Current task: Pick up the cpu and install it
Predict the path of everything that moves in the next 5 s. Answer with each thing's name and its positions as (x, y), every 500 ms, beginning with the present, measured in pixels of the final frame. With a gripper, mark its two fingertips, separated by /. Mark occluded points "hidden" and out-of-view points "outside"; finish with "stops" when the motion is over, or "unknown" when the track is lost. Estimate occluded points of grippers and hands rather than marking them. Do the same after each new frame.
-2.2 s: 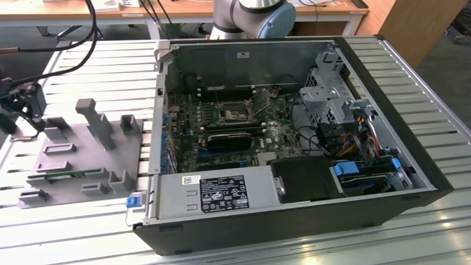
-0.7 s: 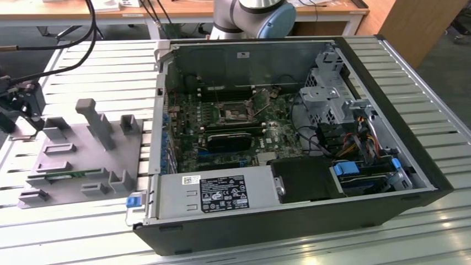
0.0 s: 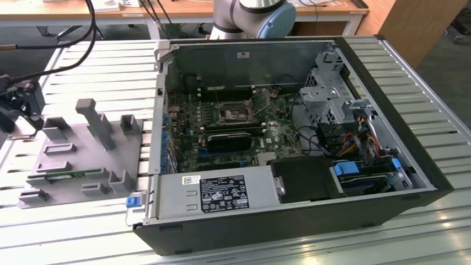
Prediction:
square silver CPU chip: (23, 128) (22, 127) (21, 126) (19, 125) (18, 124) (18, 124) (18, 123) stops
gripper: (46, 140)/(21, 142) (45, 139)/(20, 141) (44, 138)/(19, 140) (43, 137)/(18, 139) (42, 136)/(17, 139) (42, 136)/(16, 138) (41, 135)/(16, 137) stops

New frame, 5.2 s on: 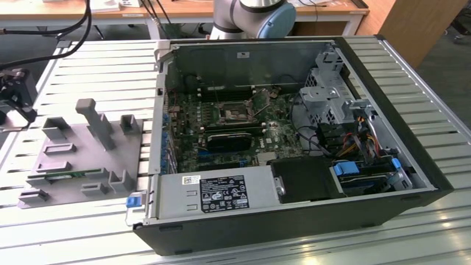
square silver CPU chip: (15, 121) (14, 120) (14, 120) (13, 119) (13, 119) (12, 118) (11, 117) (10, 115) stops

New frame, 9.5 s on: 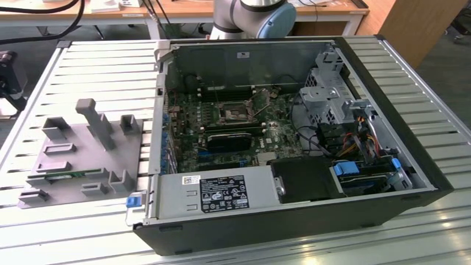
gripper: (29, 122)/(2, 124) (27, 120)/outside (25, 118)/outside (21, 115)/outside (19, 112)/outside (17, 110)/outside (15, 109)/outside (14, 107)/outside (12, 106)/outside (11, 104)/outside (9, 103)/outside

